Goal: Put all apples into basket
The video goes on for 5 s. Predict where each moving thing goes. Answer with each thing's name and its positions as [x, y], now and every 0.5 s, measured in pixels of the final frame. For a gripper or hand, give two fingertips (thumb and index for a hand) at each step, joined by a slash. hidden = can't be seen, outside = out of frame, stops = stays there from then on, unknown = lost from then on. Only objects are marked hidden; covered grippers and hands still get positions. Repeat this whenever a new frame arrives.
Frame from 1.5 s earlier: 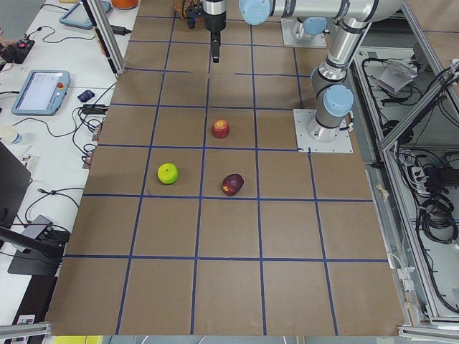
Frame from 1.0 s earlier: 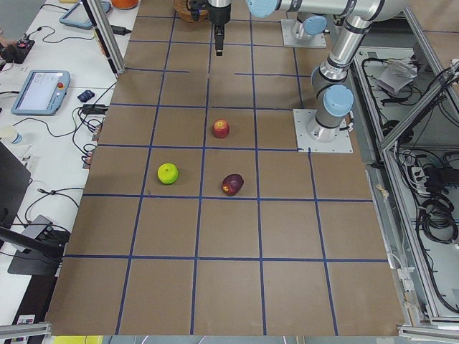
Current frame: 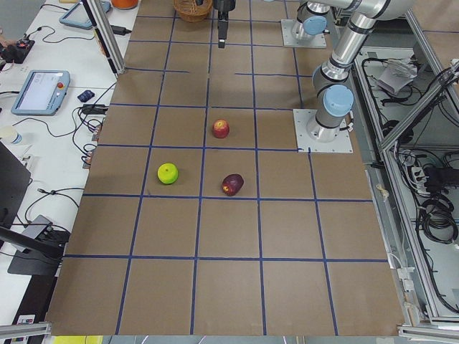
robot's left gripper: [222, 47]/[222, 34] [229, 28]/[228, 14] [226, 41]/[225, 26] [226, 57]/[225, 43] [224, 60]/[223, 45] [224, 71]/[223, 58] [221, 79]/[221, 63] [219, 104]/[219, 88] [220, 115]/[220, 99] [217, 127]/[217, 112] [219, 133]/[219, 118]

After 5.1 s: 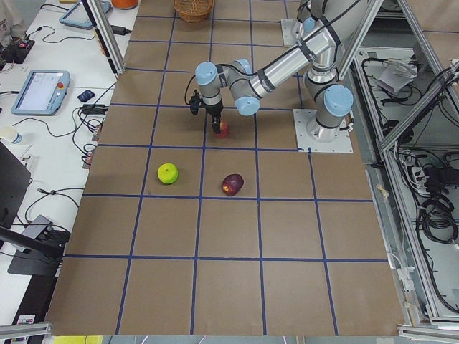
red-yellow apple: [221, 129] [217, 106] [214, 83] [210, 60] [208, 64] [207, 67] hidden hidden hidden [207, 67] [205, 57]
robot's left gripper: [219, 134]/[219, 119] [220, 135]/[219, 123] [214, 101]/[212, 89] [211, 62]/[209, 50] [209, 64]/[208, 54] [210, 69]/[209, 56] [201, 66]/[201, 52] [198, 93]/[201, 79] [210, 138]/[215, 122] [222, 174]/[228, 155] [230, 188]/[238, 169]
robot's right gripper: outside outside [220, 3]/outside [221, 0]/outside [222, 3]/outside [222, 4]/outside [222, 13]/[226, 5] [214, 36]/[218, 27] [202, 54]/[207, 46] [203, 65]/[207, 55] [204, 71]/[209, 60]

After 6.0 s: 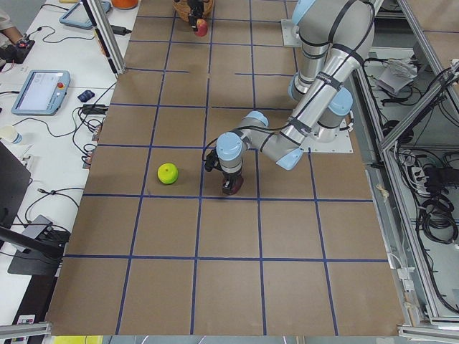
dark red apple: [232, 184] [230, 185] [223, 153] [216, 119] [208, 84] [207, 75] stops
robot's left gripper: [229, 190]/[237, 172] [227, 192]/[235, 175] [226, 183]/[234, 166] [207, 134]/[214, 119] [207, 90]/[209, 77] [210, 73]/[210, 60] [208, 73]/[208, 60] [202, 71]/[203, 57] [190, 76]/[192, 62] [175, 103]/[182, 87] [165, 144]/[173, 127]
robot's right gripper: [195, 23]/[200, 15] outside outside outside outside outside outside [195, 13]/[198, 5] [195, 23]/[199, 15] [196, 44]/[202, 36] [197, 66]/[204, 58]

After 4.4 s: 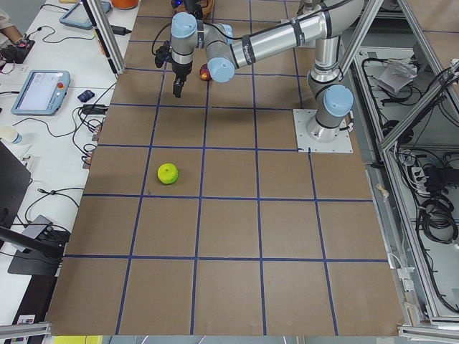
green apple: [168, 173] [168, 173] [168, 173] [168, 173] [168, 173] [168, 175] [175, 147] [184, 112] [192, 82] [199, 66] [205, 63]
robot's left gripper: [179, 96]/[184, 81] [171, 136]/[178, 119] [150, 161]/[160, 144] [153, 175]/[163, 158] [158, 179]/[167, 162] [164, 184]/[172, 166] [172, 171]/[177, 154] [183, 121]/[185, 104] [197, 91]/[196, 74] [199, 65]/[197, 51] [206, 70]/[205, 59]
robot's right gripper: [195, 37]/[202, 30] [197, 62]/[204, 54] [199, 70]/[206, 62] [201, 74]/[208, 65] [203, 76]/[209, 67] [207, 79]/[213, 70] [208, 78]/[213, 69] [204, 70]/[210, 62] [191, 40]/[198, 32] [189, 6]/outside outside

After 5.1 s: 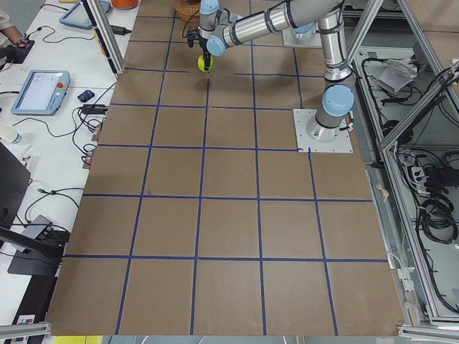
robot's left gripper: [206, 70]/[206, 59] [201, 69]/[200, 56] [194, 58]/[192, 43] [205, 43]/[206, 28] [232, 34]/[231, 20] [221, 51]/[220, 36] [219, 54]/[219, 39] [220, 54]/[221, 39] [220, 56]/[220, 41] stops
robot's right gripper: outside outside outside outside [192, 19]/[197, 10] [196, 41]/[202, 32] [191, 55]/[202, 48] [191, 59]/[204, 51] [193, 63]/[205, 56] [194, 66]/[206, 58] [198, 69]/[209, 60]

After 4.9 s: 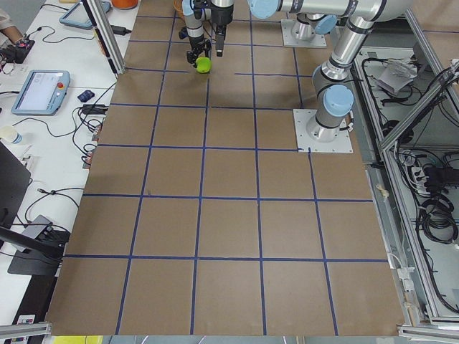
green apple: [203, 64] [203, 64] [203, 61] [193, 30] hidden hidden hidden [194, 8] hidden hidden hidden
human hand: [19, 39]/[22, 42] [19, 39]/[22, 42] [19, 39]/[22, 42] [19, 39]/[22, 42] [17, 39]/[21, 40] [13, 38]/[20, 39] [11, 37]/[17, 38] [10, 36]/[14, 37] [14, 32]/[18, 34] [11, 35]/[17, 36] [9, 39]/[14, 40]
robot's right gripper: [197, 69]/[208, 60] [199, 71]/[210, 63] [197, 67]/[207, 59] [186, 35]/[197, 29] [189, 5]/outside [192, 1]/outside [193, 3]/outside [193, 0]/outside [195, 0]/outside outside outside

